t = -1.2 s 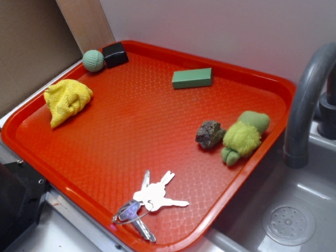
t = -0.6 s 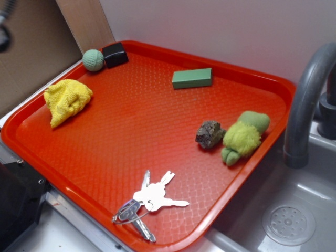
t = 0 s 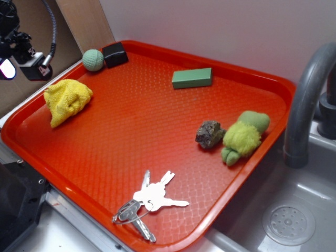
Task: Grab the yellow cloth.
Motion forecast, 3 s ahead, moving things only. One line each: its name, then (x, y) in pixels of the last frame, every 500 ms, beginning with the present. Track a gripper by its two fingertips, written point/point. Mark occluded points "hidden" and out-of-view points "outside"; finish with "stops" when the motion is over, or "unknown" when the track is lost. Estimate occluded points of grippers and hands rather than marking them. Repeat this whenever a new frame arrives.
yellow cloth: (67, 100) (67, 100) (67, 100) (69, 97) (67, 84) (52, 75) (38, 66)
robot's right gripper: (9, 74)/(40, 74) (9, 74)/(40, 74) (34, 93)/(67, 92) (57, 105)/(88, 106) (64, 99)/(85, 101) (59, 99)/(72, 101) (36, 69)/(47, 77)

